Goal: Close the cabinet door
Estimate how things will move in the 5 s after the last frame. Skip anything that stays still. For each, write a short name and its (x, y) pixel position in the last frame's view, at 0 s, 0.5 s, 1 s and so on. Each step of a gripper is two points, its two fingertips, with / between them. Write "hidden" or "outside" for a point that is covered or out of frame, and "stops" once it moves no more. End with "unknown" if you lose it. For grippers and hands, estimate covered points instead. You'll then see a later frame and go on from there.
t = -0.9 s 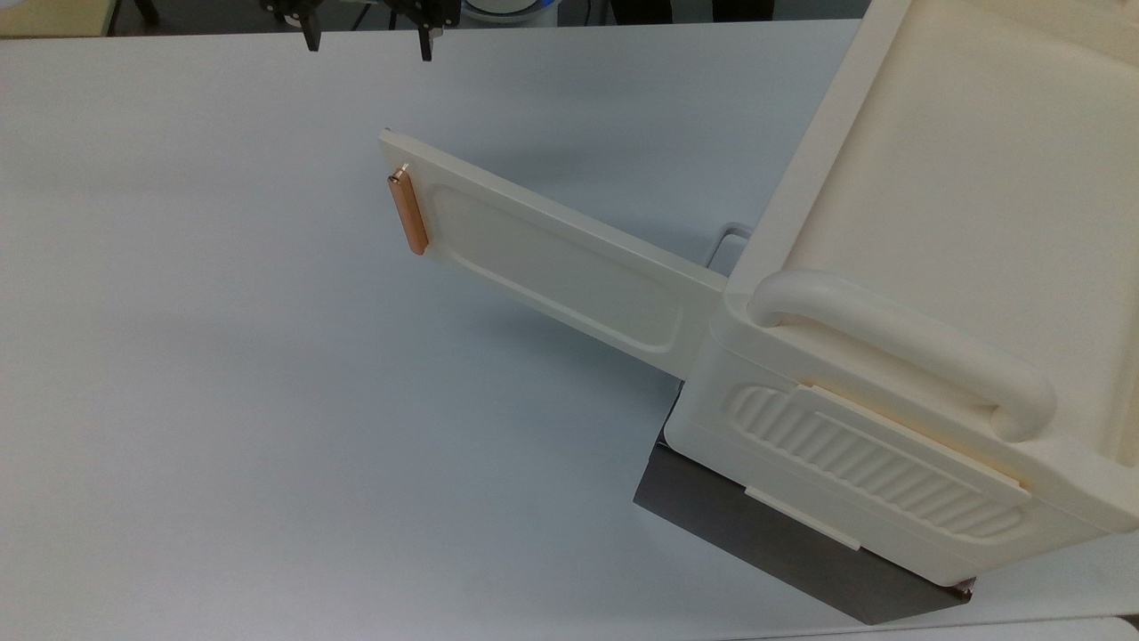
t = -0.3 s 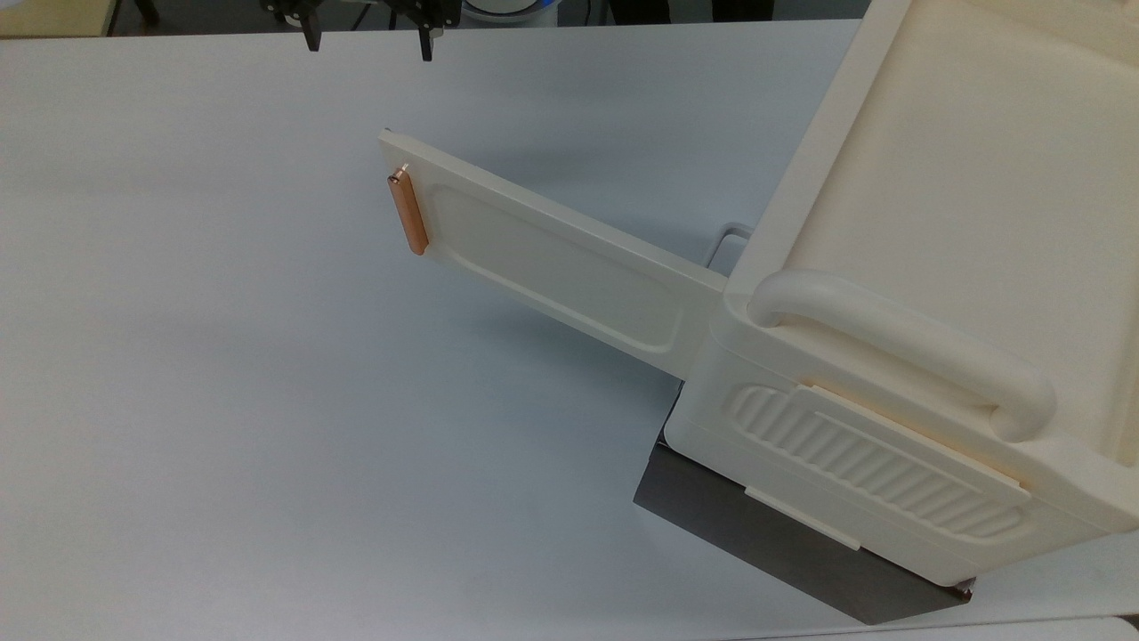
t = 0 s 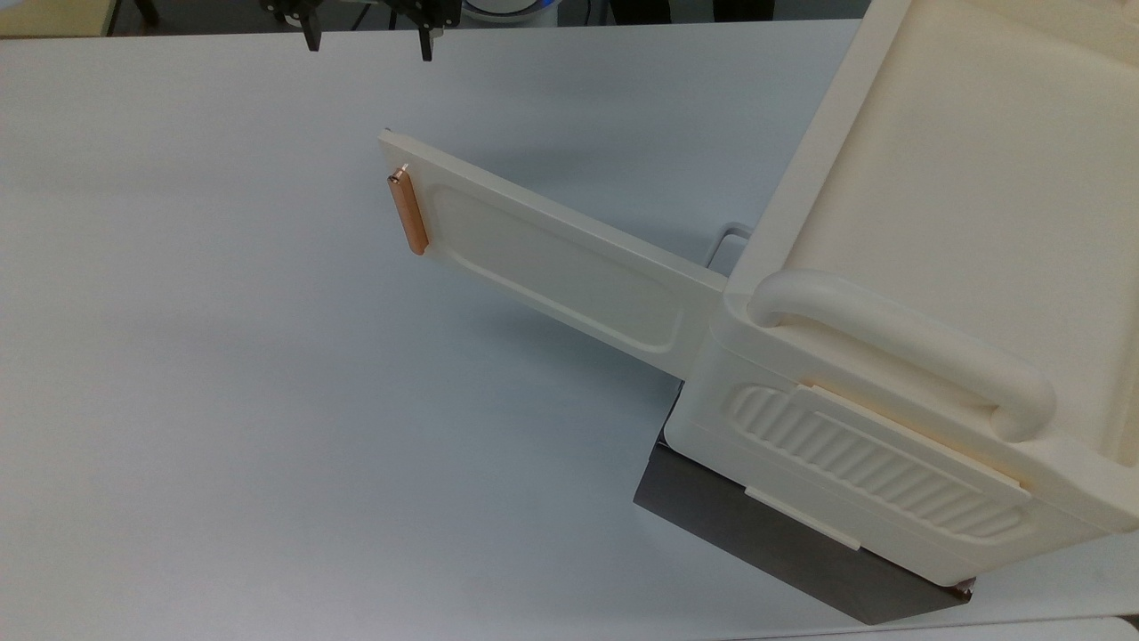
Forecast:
white cabinet door with copper handle: (555, 260) (555, 260) (555, 260) (555, 260) (555, 260) (555, 260) (627, 210) (721, 181) (759, 179) (776, 183) (788, 186)
gripper: (323, 47)/(426, 57) (345, 57)/(407, 63) (376, 63)/(377, 63) (354, 83)/(355, 83) (308, 103)/(310, 103) (389, 187)/(390, 187) (492, 136)/(492, 136) (527, 93)/(528, 93) (582, 102)/(583, 102) (789, 84)/(790, 83) (807, 88)/(808, 87)

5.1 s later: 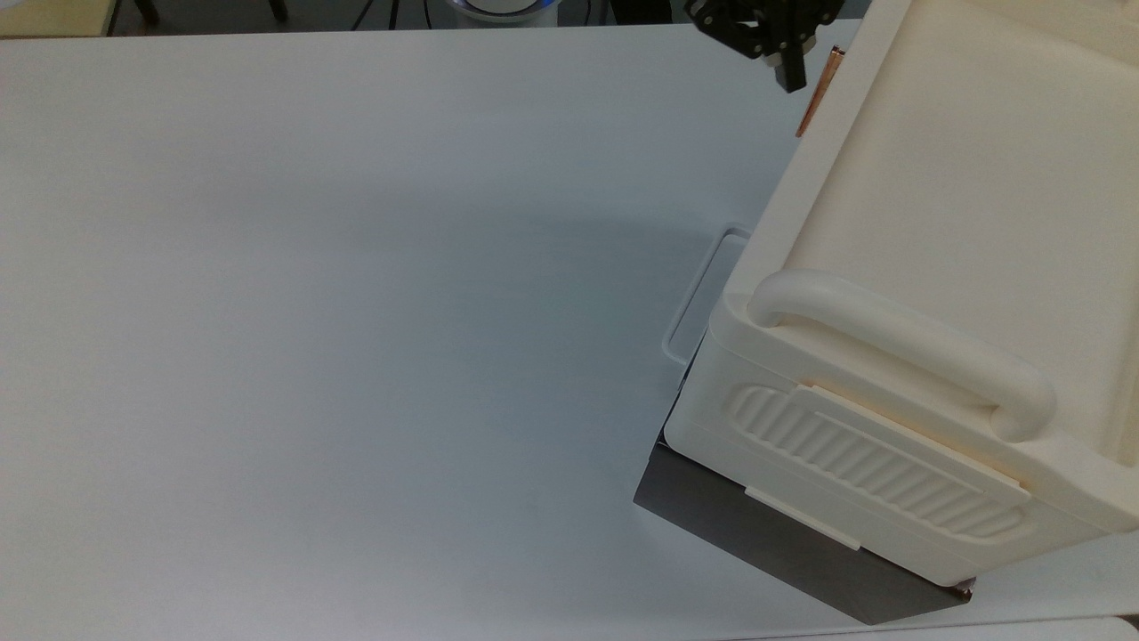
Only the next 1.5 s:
gripper: (794, 92)/(795, 92) (566, 126)/(567, 126) (419, 100)/(422, 100) (385, 71)/(439, 74)

